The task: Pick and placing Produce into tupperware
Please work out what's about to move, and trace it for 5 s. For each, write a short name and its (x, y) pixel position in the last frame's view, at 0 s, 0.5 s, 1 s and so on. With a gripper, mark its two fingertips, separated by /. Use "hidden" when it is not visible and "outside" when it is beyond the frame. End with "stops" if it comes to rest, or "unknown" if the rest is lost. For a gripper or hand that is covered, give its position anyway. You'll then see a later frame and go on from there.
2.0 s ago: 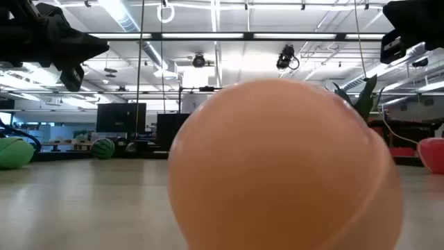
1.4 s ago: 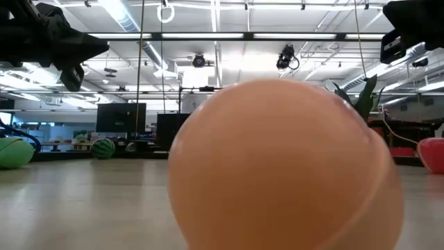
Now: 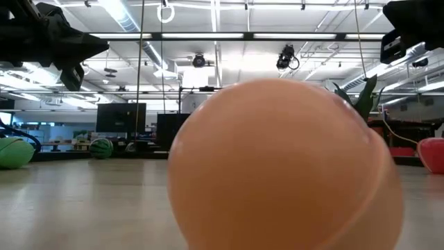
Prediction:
robot's left gripper: (106, 47)/(105, 44) (110, 52)/(110, 52) (114, 58)/(114, 58) (115, 65)/(115, 65) (115, 65)/(115, 64) (114, 58)/(114, 58) (108, 51)/(108, 51) stops
robot's right gripper: (387, 9)/(383, 12) (387, 9)/(383, 12) (387, 9)/(383, 12) outside outside outside (262, 20)/(262, 20) (258, 25)/(256, 33) (239, 17)/(238, 41) (233, 92)/(231, 104) (221, 137)/(220, 140)

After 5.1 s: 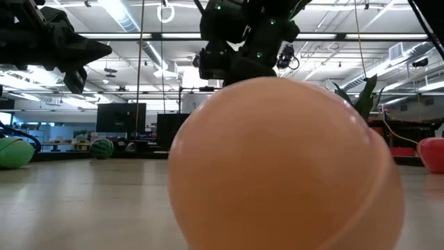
robot's left gripper: (108, 51)/(108, 50) (109, 51)/(108, 49) (109, 51)/(108, 50) (108, 50)/(108, 50) (108, 51)/(108, 50) (108, 51)/(108, 50) (107, 37)/(107, 36) (111, 28)/(111, 28) (121, 16)/(121, 16) (130, 33)/(130, 33) (133, 37)/(133, 37)
robot's right gripper: (223, 139)/(221, 142) (235, 158)/(231, 157) (234, 159)/(232, 157) (243, 177)/(243, 173) (240, 176)/(242, 175) (231, 161)/(235, 161) (223, 102)/(230, 107) (229, 75)/(235, 79) (238, 101)/(243, 102) (242, 131)/(246, 130) (244, 144)/(247, 142)

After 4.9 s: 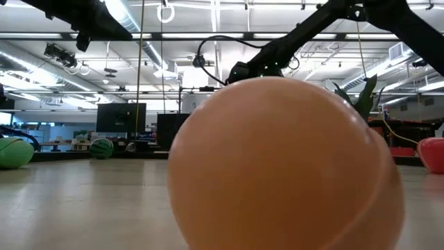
robot's left gripper: (132, 38)/(132, 38) (133, 37)/(133, 36) (133, 36)/(133, 36) (133, 37)/(133, 36) (132, 34)/(132, 33) (134, 27)/(135, 27) (138, 29)/(138, 28) (138, 28)/(139, 27) (139, 27)/(139, 27) (139, 23)/(139, 23) (139, 23)/(139, 21)
robot's right gripper: (244, 143)/(247, 142) (244, 144)/(247, 142) (243, 144)/(247, 142) (243, 126)/(247, 125) (250, 74)/(250, 74) (290, 41)/(290, 41) (343, 39)/(344, 40) (343, 32)/(346, 44) (405, 47)/(402, 62) outside/(434, 86) outside/(431, 87)

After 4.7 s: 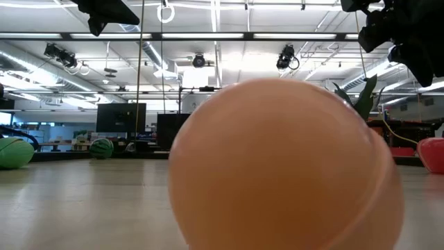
robot's right gripper: outside/(431, 87) (435, 77)/(421, 88) (427, 96)/(418, 104) (436, 106)/(424, 114) (426, 105)/(414, 115) (437, 114)/(421, 124) (441, 130)/(418, 134) outside/(422, 145) outside/(429, 157) outside/(428, 168) outside/(435, 170)

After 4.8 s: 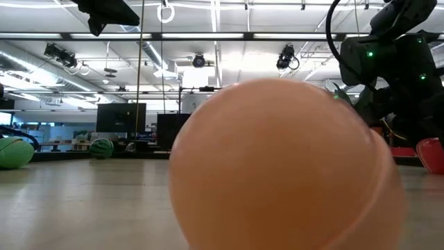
red toy fruit: (436, 155) (436, 155) (437, 155) (432, 151) (404, 131) (377, 111) (328, 77) (280, 71) hidden hidden hidden
robot's right gripper: outside/(434, 170) outside/(436, 169) outside/(437, 169) outside/(437, 170) (432, 170)/(431, 169) (381, 137)/(387, 143) (303, 69)/(313, 81) (264, 70)/(275, 77) (241, 98)/(252, 101) (243, 126)/(254, 127) (243, 138)/(255, 138)

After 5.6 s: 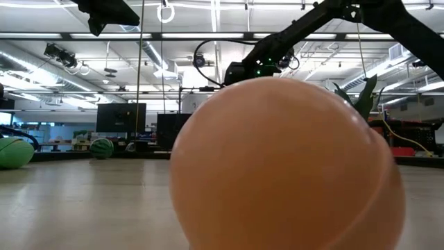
robot's left gripper: (139, 24)/(139, 20) (139, 23)/(139, 20) (139, 22)/(140, 19) (139, 21)/(139, 21) (142, 22)/(142, 22) (118, 7)/(118, 7) (5, 12)/(5, 12) outside/(3, 29) outside outside/(15, 115) outside/(20, 146)
robot's right gripper: (244, 143)/(256, 142) (243, 131)/(257, 132) (244, 61)/(254, 68) (277, 9)/(278, 12) outside outside outside outside outside outside outside

